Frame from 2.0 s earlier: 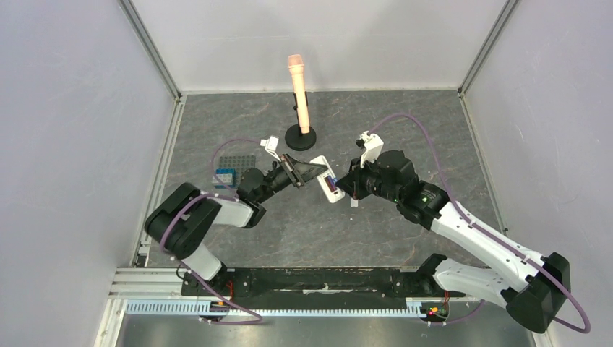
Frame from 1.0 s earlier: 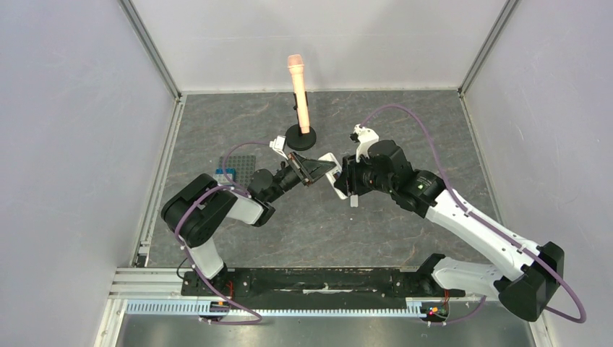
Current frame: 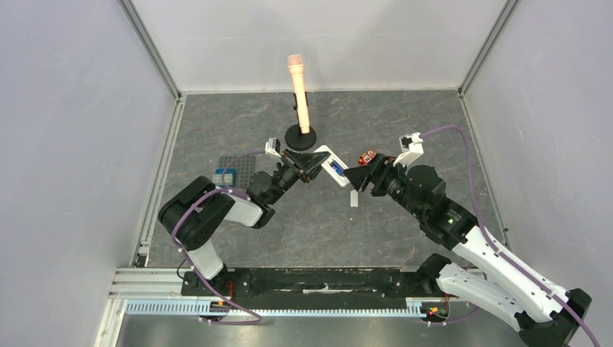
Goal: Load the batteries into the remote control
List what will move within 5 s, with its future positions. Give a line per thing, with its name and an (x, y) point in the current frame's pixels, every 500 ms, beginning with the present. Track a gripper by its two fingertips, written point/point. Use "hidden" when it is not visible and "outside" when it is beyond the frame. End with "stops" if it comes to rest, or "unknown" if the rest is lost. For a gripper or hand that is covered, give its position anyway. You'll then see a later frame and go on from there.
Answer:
white remote control: (332, 167) (332, 166) (332, 165) (332, 165) (332, 167) (332, 170) (330, 177) (317, 181) (310, 194) (304, 204) (297, 207)
robot's left gripper: (329, 154)/(329, 152) (330, 154)/(329, 152) (330, 153)/(329, 152) (329, 153)/(328, 151) (332, 155)/(333, 153) (333, 157)/(334, 157) (331, 162)/(332, 162) (316, 167)/(318, 167) (310, 182)/(312, 182) (301, 196)/(303, 195) (292, 192)/(294, 191)
robot's right gripper: (345, 170)/(362, 170) (345, 169)/(359, 172) (344, 170)/(355, 173) (342, 170)/(355, 173) (341, 175)/(351, 177) (339, 179)/(356, 182) (343, 169)/(364, 170) (348, 172)/(369, 174) (349, 188)/(363, 187) (350, 187)/(364, 187) (345, 190)/(359, 190)

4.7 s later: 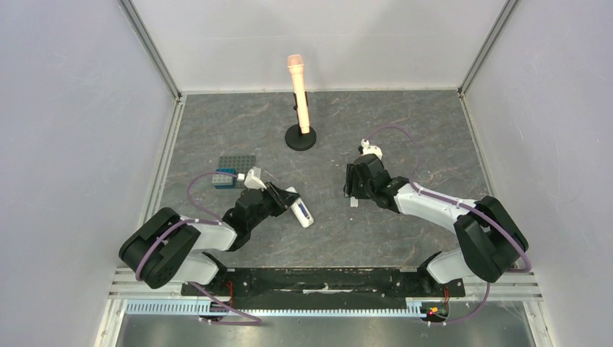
small white battery cover: (354, 198) (354, 198) (354, 198) (354, 198) (354, 196) (353, 196) (353, 195) (349, 191) (342, 188) (338, 186) (335, 184)
robot's left gripper: (296, 195)/(298, 193) (288, 196)/(291, 194) (277, 205)/(283, 199) (268, 211)/(274, 204) (265, 212)/(272, 205) (271, 207)/(277, 200) (277, 205)/(284, 200) (294, 195)/(302, 192) (324, 188)/(330, 188) (335, 189)/(341, 189) (337, 190)/(337, 190)
robot's right gripper: (345, 188)/(360, 188) (347, 189)/(362, 189) (352, 183)/(361, 185) (353, 188)/(361, 188) (352, 187)/(356, 186) (352, 186)/(356, 185) (352, 185)/(354, 185) (348, 177)/(350, 177) (341, 176)/(343, 176) (337, 174)/(339, 175) (333, 173)/(345, 174)

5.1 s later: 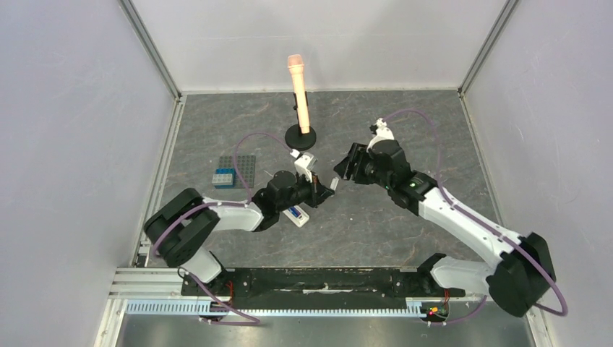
small white battery cover: (334, 184) (333, 172) (334, 170) (333, 174) (333, 175) (323, 195) (299, 219) (295, 228) (304, 223) (306, 218) (297, 211)
robot's left gripper: (334, 190)/(334, 190) (330, 174)/(330, 174) (331, 170)/(331, 170) (333, 172)/(333, 172) (316, 161)/(331, 177) (290, 164)/(311, 171) (263, 171)/(279, 166) (270, 180)/(284, 174) (272, 187)/(286, 179) (271, 190)/(284, 183) (263, 203)/(275, 195)
robot's right gripper: (336, 167)/(350, 169) (335, 173)/(345, 179) (336, 170)/(344, 178) (335, 174)/(337, 176) (336, 176)/(337, 177) (331, 190)/(332, 190) (296, 217)/(296, 217) (296, 226)/(297, 226) (306, 220)/(307, 220) (308, 215)/(309, 215) (296, 210)/(296, 211)

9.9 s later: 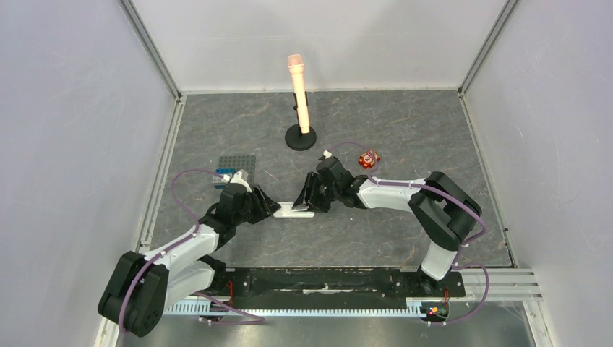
robot's right gripper: (296, 204)/(306, 208) (296, 204)/(306, 208) (298, 205)/(308, 209) (303, 207)/(312, 211) (309, 209)/(313, 210) (309, 208)/(311, 209) (307, 208)/(311, 209) (307, 207)/(310, 208) (307, 207)/(310, 208) (309, 205)/(314, 206) (307, 201)/(311, 202)

